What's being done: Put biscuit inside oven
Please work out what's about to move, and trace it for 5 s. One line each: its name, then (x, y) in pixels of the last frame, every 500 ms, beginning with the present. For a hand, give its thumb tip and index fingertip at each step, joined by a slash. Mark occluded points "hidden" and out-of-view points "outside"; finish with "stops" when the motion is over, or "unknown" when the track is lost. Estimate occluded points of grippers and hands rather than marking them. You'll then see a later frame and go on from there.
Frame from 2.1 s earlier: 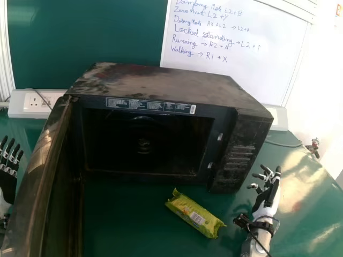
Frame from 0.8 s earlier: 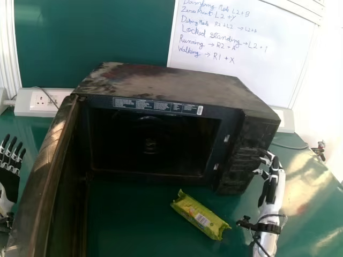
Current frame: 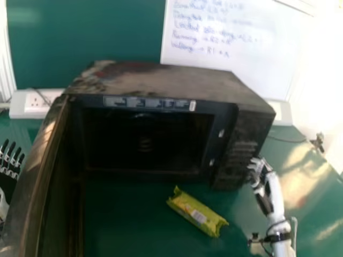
right robot hand: (255, 177)/(252, 159) (223, 182)/(232, 168) (213, 190)/(224, 173) (207, 195)/(218, 178) (200, 201)/(213, 184) (194, 207)/(208, 189) (188, 213)/(204, 194) (187, 217)/(203, 197) (189, 219)/(205, 199) (190, 222)/(208, 201) (186, 225)/(207, 202)

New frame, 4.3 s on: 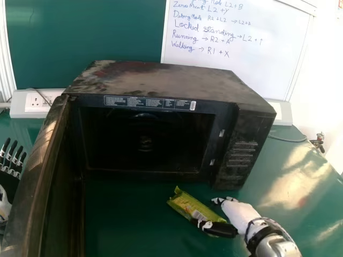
green biscuit packet: (197, 212) (197, 212) (197, 212) (197, 212) (197, 212) (196, 212) (196, 213) (197, 210) (197, 206) (197, 205) (200, 198)
right robot hand: (191, 221)/(208, 201) (188, 223)/(208, 202) (185, 226)/(207, 203) (182, 228)/(206, 203) (180, 227)/(205, 203) (182, 223)/(204, 203) (185, 219)/(204, 203) (187, 215)/(205, 202) (187, 209)/(206, 199) (188, 207)/(206, 198) (191, 200)/(211, 192)

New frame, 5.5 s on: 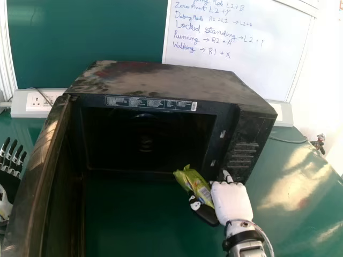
green biscuit packet: (199, 190) (190, 183) (181, 175) (170, 166) (165, 161) (163, 157) (160, 153) (156, 150) (152, 147) (148, 142) (143, 137)
right robot hand: (190, 193)/(211, 185) (183, 187)/(202, 177) (174, 181)/(193, 169) (163, 174)/(182, 160) (158, 168)/(177, 155) (156, 164)/(175, 151) (154, 158)/(172, 146) (151, 155)/(167, 143) (148, 152)/(163, 141) (144, 148)/(158, 136) (139, 143)/(153, 130)

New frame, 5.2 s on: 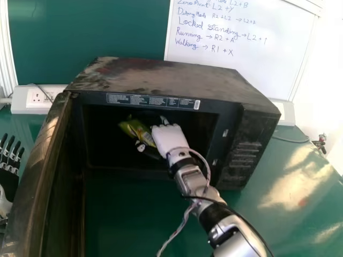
green biscuit packet: (141, 134) (140, 134) (139, 136) (140, 146) (139, 147) (140, 147) (140, 148) stops
right robot hand: (137, 141)/(151, 128) (136, 140)/(150, 127) (134, 140)/(149, 126) (130, 144)/(149, 126) (124, 147)/(147, 123) (126, 148)/(149, 124) (134, 156)/(156, 130) (144, 171)/(164, 141) (149, 177)/(167, 146) (171, 181)/(181, 155) (192, 180)/(200, 158)

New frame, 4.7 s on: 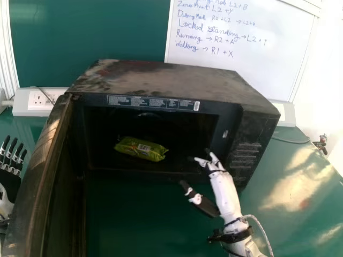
black microwave door: (47, 194) (47, 194) (47, 194) (47, 194) (47, 194) (47, 194) (47, 194) (51, 194) (78, 191) (134, 173) (147, 160)
left robot hand: (0, 160)/(9, 135) (0, 159)/(11, 135) (0, 159)/(9, 135) (0, 159)/(8, 135) (0, 158)/(7, 135) (0, 155)/(16, 134) (0, 154)/(33, 135) (0, 155)/(41, 132) (1, 154)/(45, 133) (8, 155)/(53, 135) (12, 155)/(56, 136)
right robot hand: (181, 182)/(189, 158) (200, 179)/(208, 158) (233, 172)/(230, 158) (267, 166)/(253, 157) (282, 165)/(262, 159) (281, 166)/(262, 161) stops

